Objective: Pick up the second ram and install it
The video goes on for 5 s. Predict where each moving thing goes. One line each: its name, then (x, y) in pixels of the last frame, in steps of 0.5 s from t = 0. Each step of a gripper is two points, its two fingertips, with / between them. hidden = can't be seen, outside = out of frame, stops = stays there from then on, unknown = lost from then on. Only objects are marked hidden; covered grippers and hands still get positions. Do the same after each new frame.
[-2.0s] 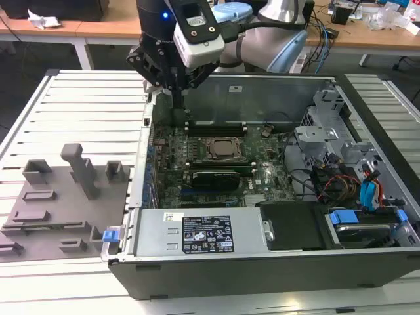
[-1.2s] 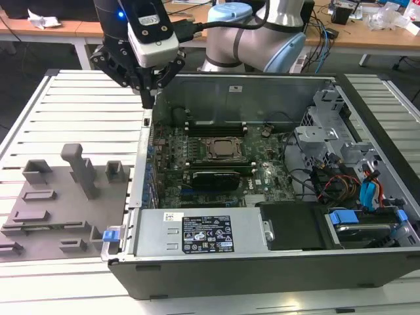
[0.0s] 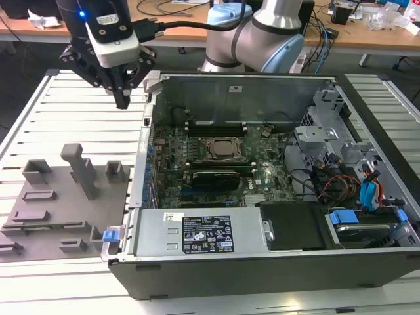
black robot gripper: (120, 108)/(125, 108) (112, 108)/(117, 108) (99, 108)/(104, 108) (82, 108)/(87, 108) (74, 108)/(79, 108) (65, 108)/(71, 108) (57, 108)/(62, 108) (48, 108)/(53, 108) (40, 108)/(45, 108) (33, 108)/(38, 108) (26, 108)/(31, 108)

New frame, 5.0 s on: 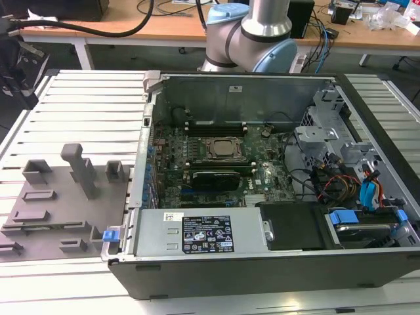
black robot gripper: (26, 108)/(31, 108) (22, 113)/(28, 113) (18, 119)/(23, 119) (14, 124)/(19, 124) (9, 131)/(14, 131) (4, 139)/(10, 139) (0, 146)/(5, 146) stops

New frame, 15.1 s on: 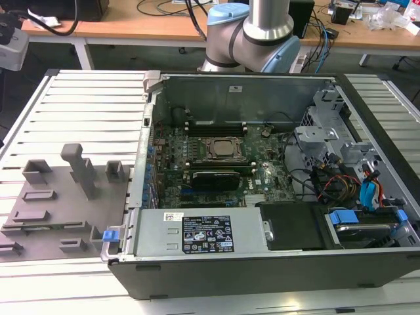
black robot gripper: (0, 150)/(1, 145) (0, 150)/(1, 145) (0, 150)/(1, 145) (0, 150)/(1, 145) (0, 150)/(1, 145) (0, 150)/(1, 145) (0, 150)/(1, 145) (0, 150)/(1, 145) (0, 152)/(1, 143) (0, 154)/(2, 141) (0, 161)/(4, 148)

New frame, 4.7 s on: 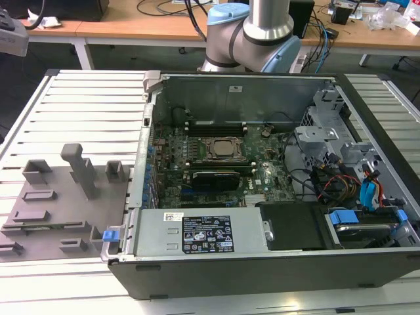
black robot gripper: (0, 155)/(2, 140) (0, 164)/(6, 151) (1, 166)/(7, 153) (2, 168)/(8, 155) (3, 170)/(9, 156) (4, 171)/(10, 158) (5, 172)/(11, 159) (6, 174)/(12, 161) (7, 176)/(14, 163) stops

